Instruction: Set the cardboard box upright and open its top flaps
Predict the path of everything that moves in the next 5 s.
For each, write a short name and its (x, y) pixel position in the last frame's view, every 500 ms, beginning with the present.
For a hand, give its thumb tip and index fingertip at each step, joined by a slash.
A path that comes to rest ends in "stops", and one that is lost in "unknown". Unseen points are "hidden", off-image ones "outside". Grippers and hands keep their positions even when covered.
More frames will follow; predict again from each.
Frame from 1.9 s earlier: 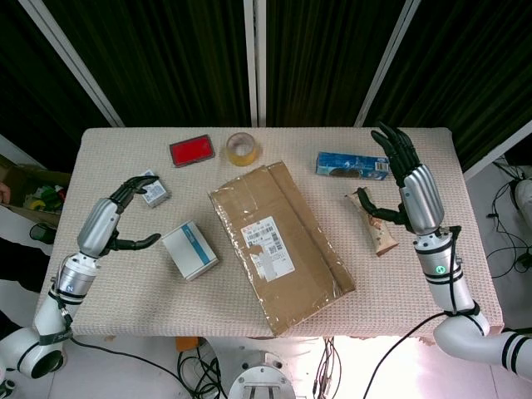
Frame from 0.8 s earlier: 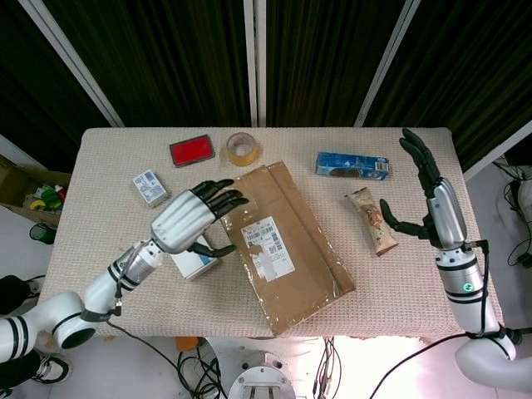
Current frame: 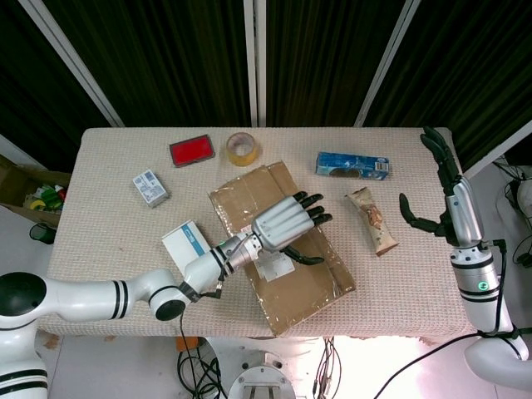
brown cardboard box: (280, 245) (280, 245) (280, 245) (275, 244) (261, 235) (255, 237) stops
left robot hand: (323, 259)/(332, 217) (321, 257)/(326, 215) (311, 259)/(315, 214) (282, 262)/(287, 211) (231, 259)/(234, 207) (180, 251)/(185, 197) (121, 232)/(117, 179) (84, 217)/(65, 171) (79, 218)/(59, 173) (80, 220)/(65, 173) (84, 221)/(71, 175)
right robot hand: (402, 194)/(421, 136) (409, 192)/(430, 134) (407, 195)/(430, 136) (407, 198)/(430, 137) (397, 201)/(415, 143) (373, 218)/(373, 167) (328, 251)/(304, 215) (270, 278)/(237, 264) (251, 279)/(223, 269) (255, 273)/(228, 261) (271, 259)/(243, 240)

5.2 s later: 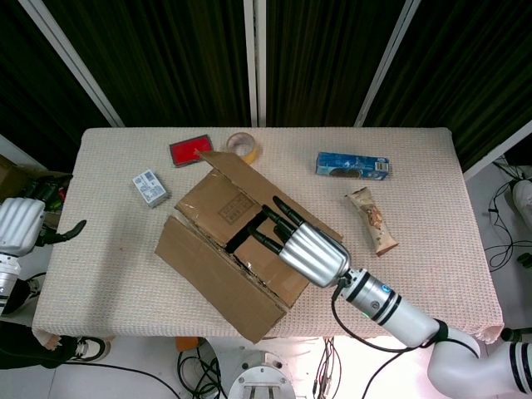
left robot hand: (86, 221)/(72, 175) (97, 223)/(86, 177) (103, 223)/(91, 177) (106, 225)/(95, 179) (100, 225)/(89, 180) (95, 224)/(84, 179) (100, 224)/(90, 179) (111, 226)/(103, 180) (124, 229)/(117, 183) (150, 236)/(147, 188) (214, 247)/(217, 195)
right robot hand: (278, 253)/(250, 230) (322, 224)/(292, 190) (355, 209)/(325, 167) (327, 227)/(295, 193) (285, 228)/(255, 201) (270, 221)/(242, 196) (274, 224)/(246, 196) (300, 236)/(267, 205) (350, 266)/(313, 231) (408, 274)/(376, 231) (435, 243)/(414, 196)

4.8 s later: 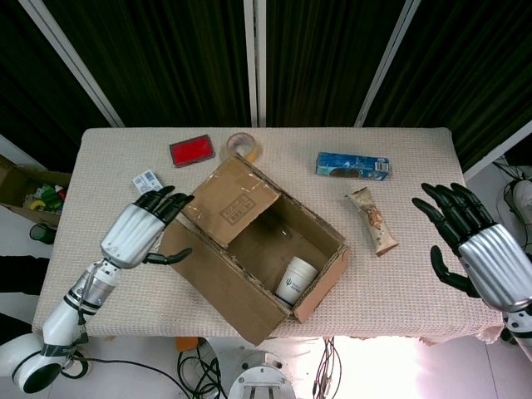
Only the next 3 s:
brown cardboard box: (255, 241) (255, 241) (255, 241) (253, 239) (247, 235) (246, 234) (244, 231)
white paper cup: (296, 281) (296, 281) (296, 281) (291, 278) (283, 276) stops
left robot hand: (191, 249)/(194, 197) (260, 244)/(263, 190) (285, 224)/(284, 171) (263, 216)/(272, 175) (249, 202)/(261, 160) (223, 161)/(236, 120) (188, 138)/(194, 97)
right robot hand: (435, 247)/(413, 200) (435, 234)/(416, 187) (435, 231)/(417, 185) (435, 231)/(417, 185) (431, 230)/(413, 185) stops

